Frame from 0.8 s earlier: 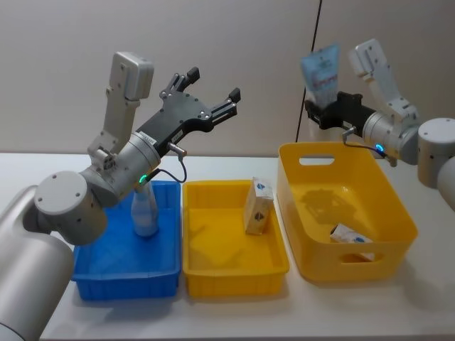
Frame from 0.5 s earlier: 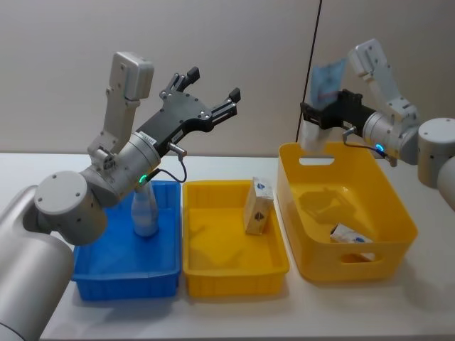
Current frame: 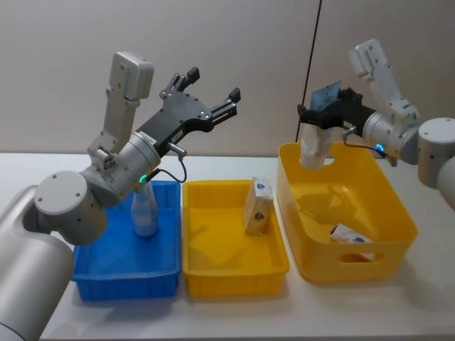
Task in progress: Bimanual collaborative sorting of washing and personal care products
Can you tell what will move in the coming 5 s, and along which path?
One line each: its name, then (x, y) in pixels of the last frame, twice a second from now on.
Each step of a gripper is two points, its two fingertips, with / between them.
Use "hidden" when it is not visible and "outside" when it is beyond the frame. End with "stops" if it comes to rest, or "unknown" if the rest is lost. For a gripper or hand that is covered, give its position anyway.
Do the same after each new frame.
robot's left gripper: (200, 71)/(239, 93) (200, 71)/(239, 93) (200, 71)/(239, 92) (200, 71)/(239, 93) (200, 71)/(239, 93) (200, 71)/(239, 93) (200, 71)/(239, 92) (200, 71)/(239, 92) (182, 91)/(222, 112) (156, 124)/(197, 145) (134, 154)/(177, 176)

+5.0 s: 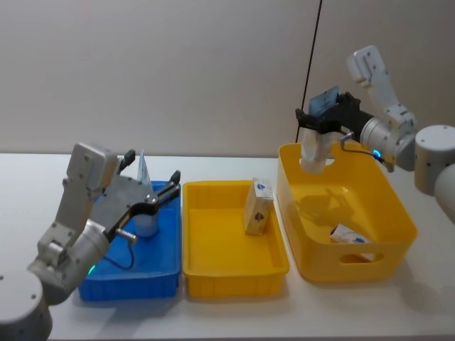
blue and white refill pouch: (318, 131) (315, 145) (311, 159) (311, 172) (311, 185) (312, 198) (317, 212) (321, 225) (321, 235) (318, 244) (312, 232)
large yellow basket with handles: (343, 212) (343, 212) (343, 212) (343, 212) (342, 213) (341, 214) (339, 217) (338, 221) (337, 229) stops
small white soap box: (353, 243) (353, 243) (353, 243) (352, 244) (351, 244) (350, 244) hidden hidden hidden hidden (351, 253)
robot's left gripper: (134, 154)/(177, 176) (116, 184)/(161, 207) (110, 193)/(156, 216) stops
robot's right gripper: (297, 111)/(329, 94) (293, 125)/(326, 108) (292, 138)/(323, 123) (295, 149)/(316, 140) (299, 161)/(314, 155) (294, 177)/(322, 167) (291, 193)/(331, 179) (294, 206)/(336, 192) (297, 218)/(342, 205) (298, 222)/(344, 208) (298, 222)/(344, 209)

